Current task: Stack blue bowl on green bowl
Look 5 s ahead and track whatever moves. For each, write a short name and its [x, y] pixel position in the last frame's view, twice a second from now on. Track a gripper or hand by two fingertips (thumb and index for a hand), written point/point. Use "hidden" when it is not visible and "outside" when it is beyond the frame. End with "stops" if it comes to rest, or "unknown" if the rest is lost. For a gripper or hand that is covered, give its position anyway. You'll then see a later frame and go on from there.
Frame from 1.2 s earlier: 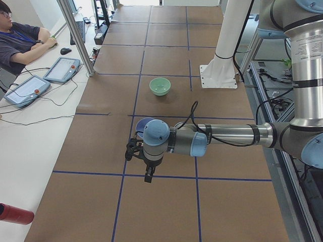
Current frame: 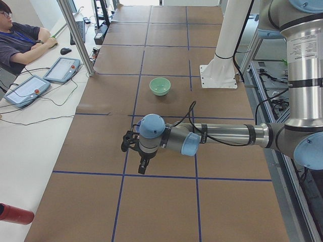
blue bowl: [148, 129] [148, 129] [148, 129] [148, 129] [149, 126] [152, 103] [154, 92] [156, 85] [157, 80] [158, 83] [159, 84]
human hand on the left: [32, 47]/[31, 51] [32, 47]/[31, 51] [32, 47]/[31, 51] [32, 47]/[31, 51] [32, 47]/[31, 51] [32, 47]/[31, 51] [32, 47]/[31, 51] [32, 47]/[31, 51] [32, 47]/[31, 51] [32, 47]/[31, 51] [14, 28]/[12, 27]
robot's left gripper: [143, 171]/[149, 153] [144, 153]/[146, 138] [147, 145]/[148, 132] [150, 144]/[150, 136] [150, 136]/[150, 136] [153, 115]/[153, 114] [159, 88]/[159, 87] [161, 84]/[161, 83] [161, 88]/[161, 88] [162, 90]/[161, 89] [163, 92]/[163, 92]

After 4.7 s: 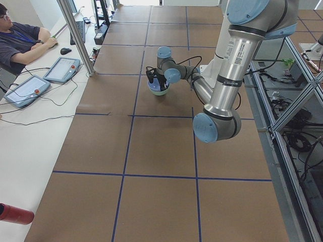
human hand on the left: [32, 47]/[31, 51] [5, 20]/[3, 16] outside outside outside outside outside outside outside outside outside
robot's left gripper: [162, 91]/[162, 90] [163, 92]/[163, 91] [164, 92]/[163, 89] [164, 97]/[162, 86] [150, 129]/[155, 116] [149, 168]/[155, 152] [156, 177]/[160, 159] stops

